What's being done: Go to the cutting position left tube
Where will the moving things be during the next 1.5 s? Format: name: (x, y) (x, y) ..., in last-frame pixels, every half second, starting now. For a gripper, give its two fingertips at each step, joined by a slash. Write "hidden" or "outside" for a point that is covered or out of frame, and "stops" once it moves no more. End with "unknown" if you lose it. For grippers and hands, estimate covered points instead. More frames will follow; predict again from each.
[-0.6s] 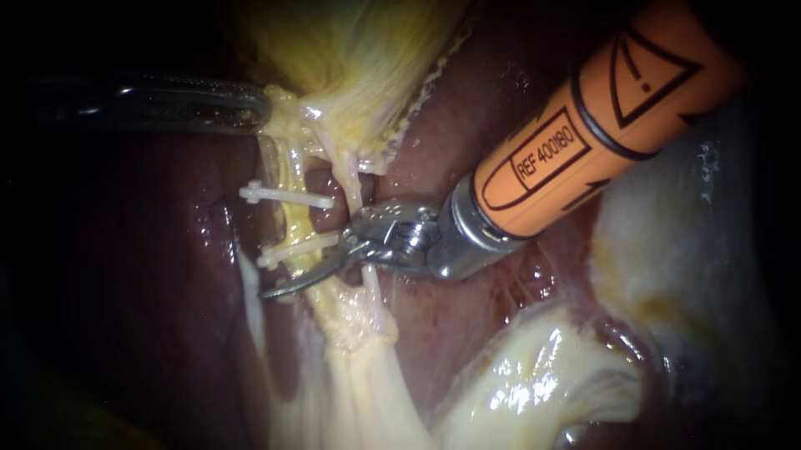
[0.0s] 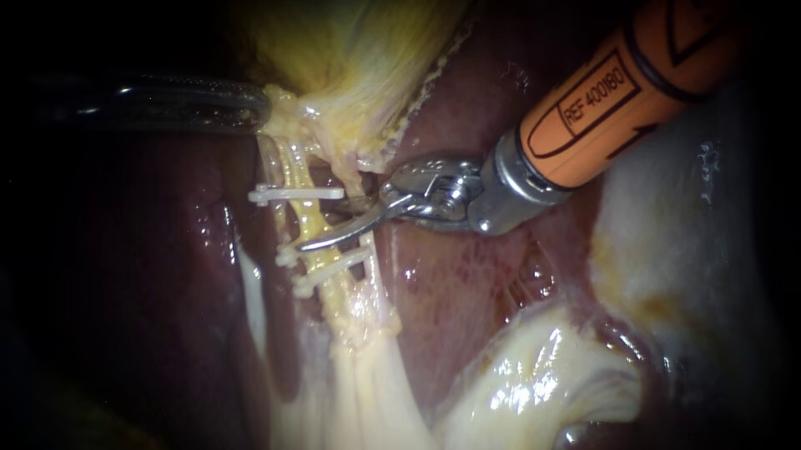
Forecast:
yellowish tube (cystic duct): (313, 235) (309, 235) (295, 235) (287, 234)
white surgical clip: (295, 194) (290, 195) (274, 198) (267, 191)
white surgical clip: (320, 241) (314, 246) (297, 251) (288, 250)
white surgical clip: (332, 270) (327, 274) (315, 276) (308, 274)
right gripper (curved scissors): (297, 249)/(313, 225) (272, 247)/(288, 222) (233, 252)/(245, 214) (220, 246)/(224, 200)

